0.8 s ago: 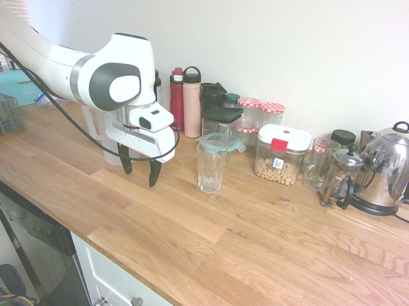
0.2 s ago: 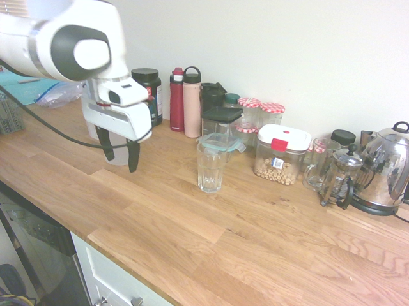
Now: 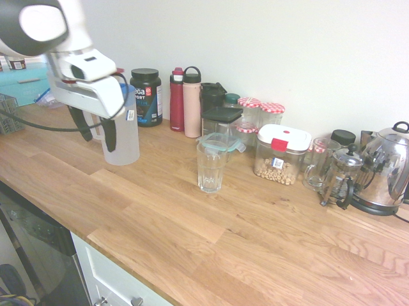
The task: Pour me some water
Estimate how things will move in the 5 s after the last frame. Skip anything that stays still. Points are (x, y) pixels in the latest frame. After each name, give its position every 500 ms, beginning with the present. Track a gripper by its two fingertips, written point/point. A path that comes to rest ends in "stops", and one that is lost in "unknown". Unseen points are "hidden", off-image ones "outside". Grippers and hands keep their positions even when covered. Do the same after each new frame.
translucent pitcher with blue lid: (117, 124) (117, 124) (117, 124) (118, 124) (120, 124) (117, 120) (109, 115) (121, 129) (147, 139) (185, 145) (222, 152)
gripper: (112, 145)/(90, 136) (87, 122)/(68, 115) (103, 113)/(85, 107) (108, 116)/(93, 110) (104, 116)/(96, 113) (100, 115)/(99, 114) (82, 102)/(80, 101) (121, 119)/(118, 119) (164, 141)/(160, 141) (222, 147)/(218, 147) (250, 137)/(247, 138)

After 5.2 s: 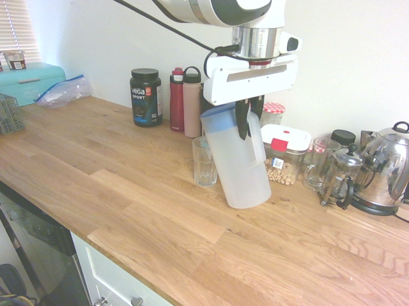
translucent pitcher with blue lid: (237, 155) (249, 147) (261, 140) (253, 149) (250, 149) (251, 144) (216, 166) (161, 147) (140, 137) (119, 127) (103, 118)
gripper: (245, 132)/(243, 133) (251, 124)/(248, 125) (260, 108)/(258, 109) (244, 114)/(243, 116) (245, 113)/(244, 115) (269, 109)/(267, 110) (231, 154)/(227, 154) (152, 135)/(148, 134) (93, 110)/(91, 109) (56, 95)/(54, 94) (85, 107)/(84, 107)

